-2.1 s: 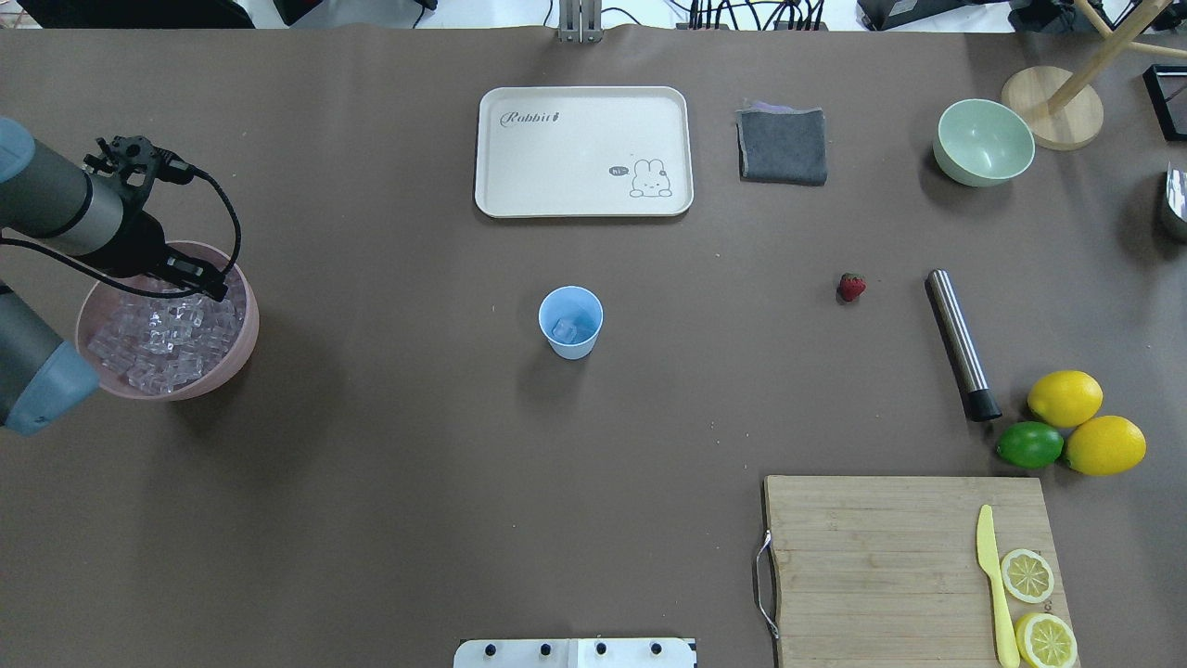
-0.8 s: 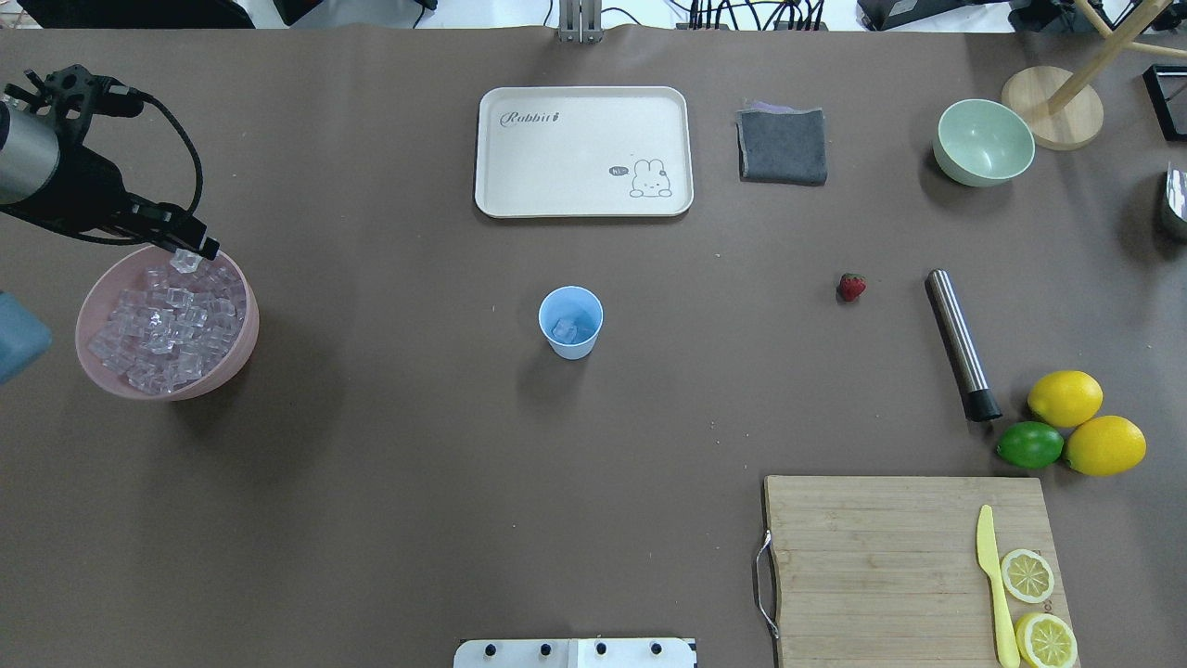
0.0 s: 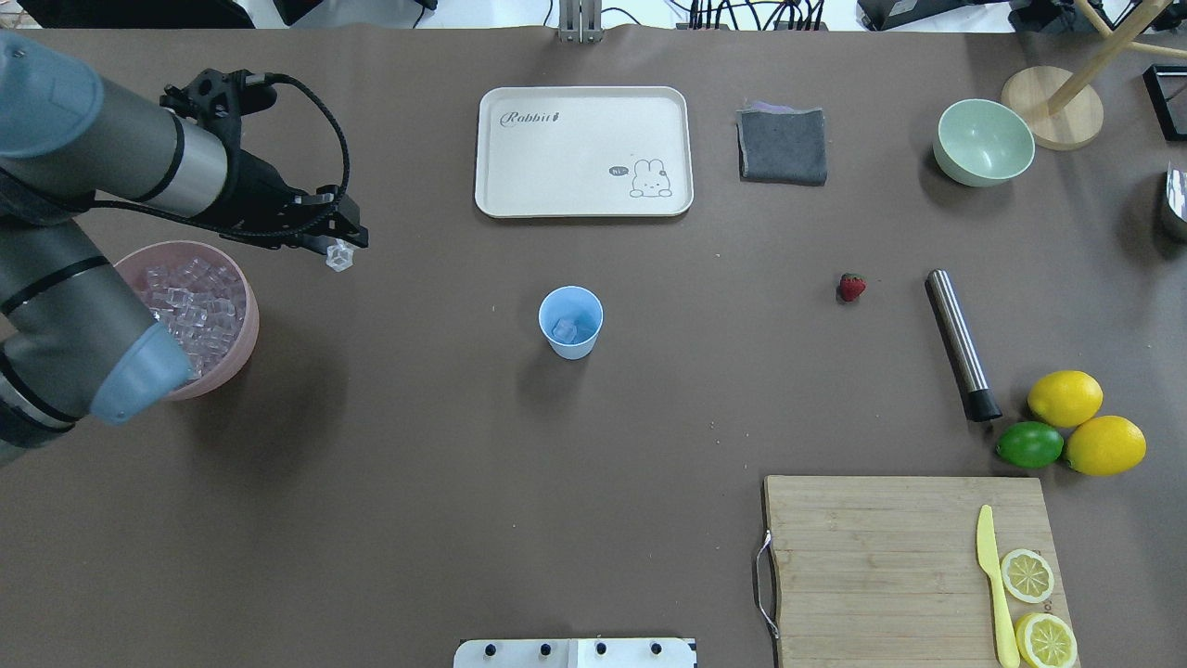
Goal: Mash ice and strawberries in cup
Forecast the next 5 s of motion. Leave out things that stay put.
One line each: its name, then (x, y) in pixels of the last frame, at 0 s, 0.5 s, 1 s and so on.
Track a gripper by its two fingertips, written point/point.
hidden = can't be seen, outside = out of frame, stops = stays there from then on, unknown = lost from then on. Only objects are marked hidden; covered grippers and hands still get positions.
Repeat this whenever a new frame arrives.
clear ice cube: (339, 256) (466, 290) (544, 308) (566, 314) stops
robot's left gripper: (331, 247)/(366, 241) (455, 282)/(490, 271) (535, 301)/(569, 288) (549, 307)/(584, 293) (542, 309)/(590, 289) (521, 312)/(587, 287) (387, 293)/(464, 289) (125, 238)/(207, 258) outside outside outside
robot's right gripper: outside outside outside outside outside outside outside outside outside (1029, 223)/(1106, 229) (879, 236)/(951, 239)

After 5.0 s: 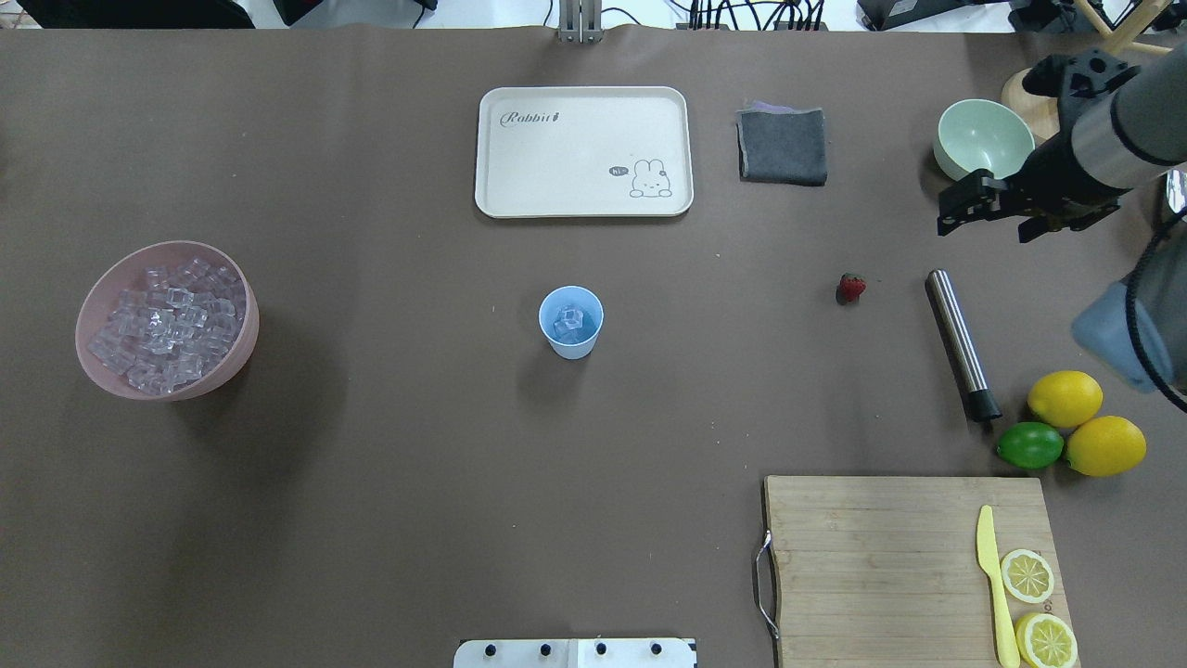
red strawberry: (849, 288) (849, 288) (849, 288) (849, 288) (839, 286) (775, 273) (711, 263) (650, 273) (593, 283) (573, 317) (577, 334)
robot's right gripper: (879, 236)/(951, 239) (834, 253)/(898, 252) (826, 272)/(888, 272) (821, 283)/(871, 283) (826, 284)/(848, 284) (788, 260)/(811, 259) (687, 258)/(711, 257) (598, 267)/(624, 267) (563, 286)/(589, 287) (548, 295)/(592, 299) (552, 305)/(628, 312)

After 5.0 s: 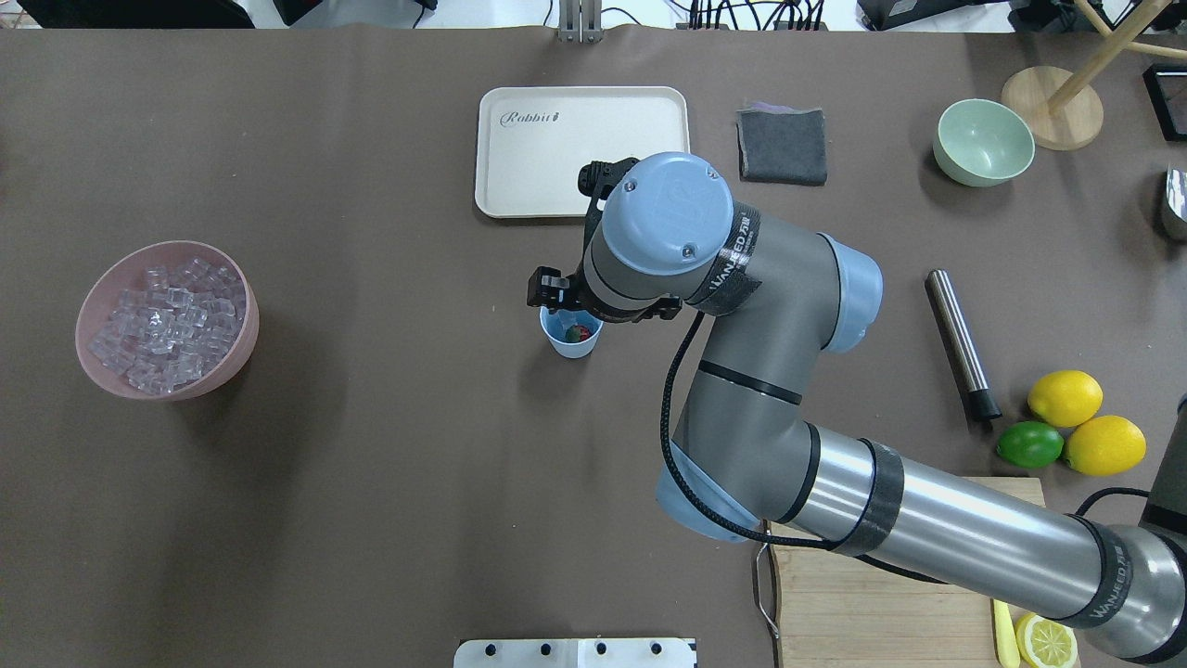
steel muddler with black tip: (963, 345) (963, 345) (963, 345) (963, 345) (963, 345) (963, 345) (963, 345) (963, 345) (964, 345) (953, 333) (922, 301)
robot's right gripper: (552, 305)/(628, 312) (652, 276)/(727, 287) (809, 236)/(884, 233) (879, 228)/(952, 222) (908, 236)/(974, 230) (930, 258)/(996, 254) (918, 283)/(981, 280) (923, 302)/(978, 299) (922, 312)/(967, 309) (929, 313)/(949, 311) (892, 283)/(911, 281)

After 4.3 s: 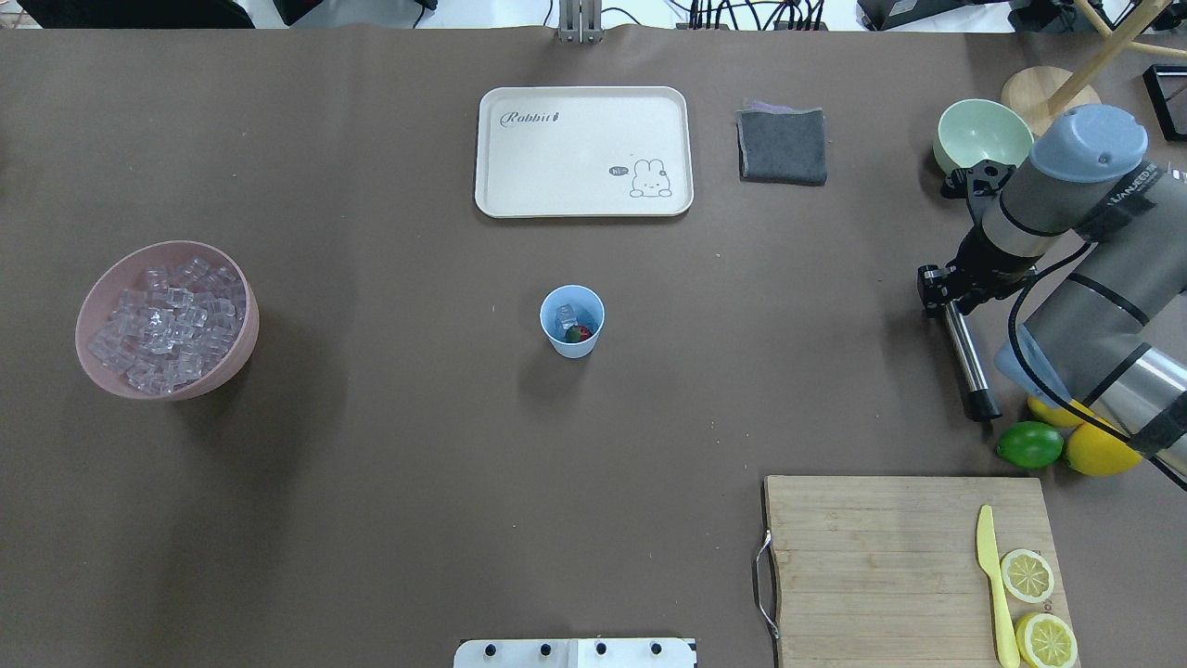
steel muddler with black tip: (964, 345) (934, 314) (904, 282) (873, 250) (844, 241) (777, 241) (680, 248) (599, 257) (538, 272) stops
robot's right gripper: (926, 313)/(957, 311) (909, 300)/(928, 298) (882, 254)/(902, 250) (847, 214)/(867, 209) (789, 206)/(808, 195) (722, 205)/(741, 192) (637, 222)/(654, 204) (561, 236)/(577, 217) (498, 255)/(515, 235) (488, 244)/(504, 224) (508, 252)/(522, 232)

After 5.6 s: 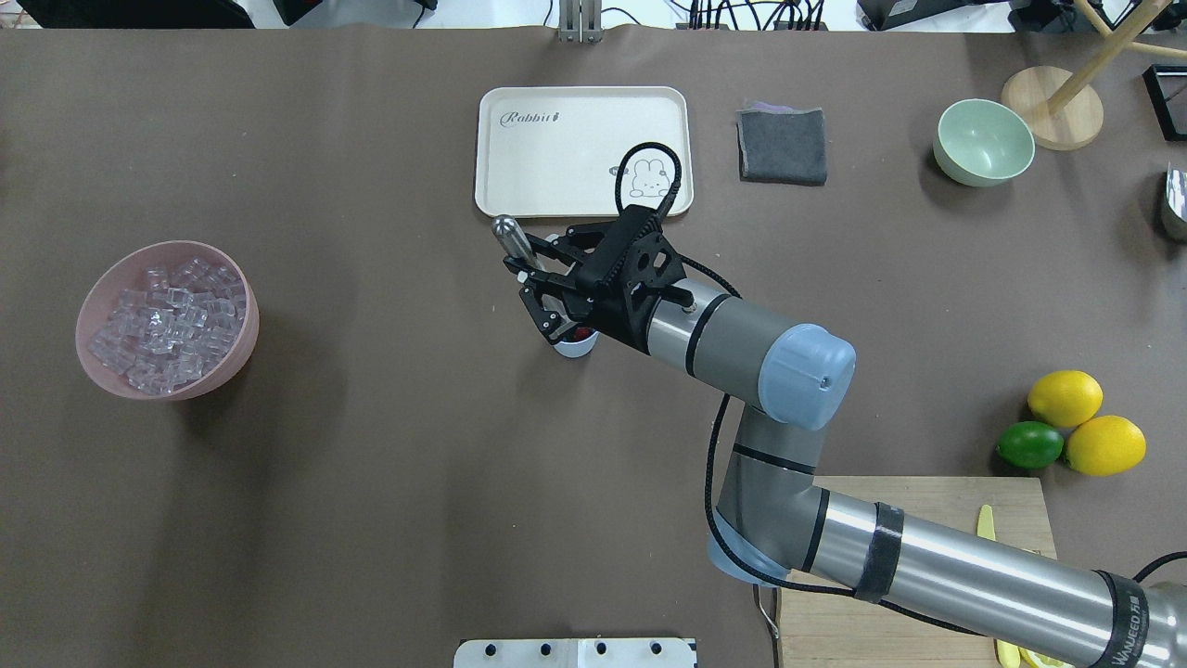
steel muddler with black tip: (540, 276) (521, 256) (524, 262) (528, 270) (508, 243) (587, 271) (715, 326) (862, 323) (907, 324) (923, 327) (933, 327)
robot's right gripper: (503, 258)/(518, 239) (478, 231)/(495, 211) (504, 248)/(520, 229) (494, 250)/(509, 231) (461, 207)/(483, 191) (556, 228)/(581, 219) (699, 284)/(723, 282) (840, 280)/(863, 280) (881, 287)/(904, 287) (895, 294)/(914, 292) (913, 298)/(932, 297)

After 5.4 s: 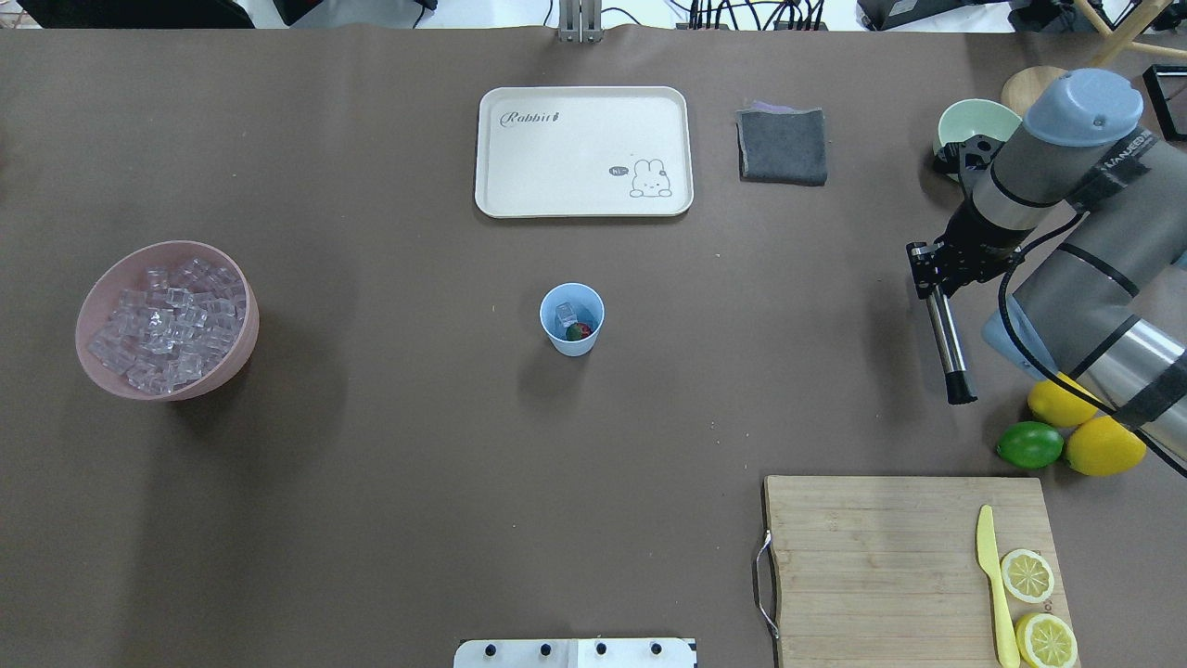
robot's right gripper: (920, 295)/(939, 295) (923, 297)/(943, 297) (918, 302)/(937, 302) (904, 299)/(945, 297) (889, 282)/(955, 279) (941, 245)/(1008, 242) (1092, 242)/(1164, 235) outside outside outside outside

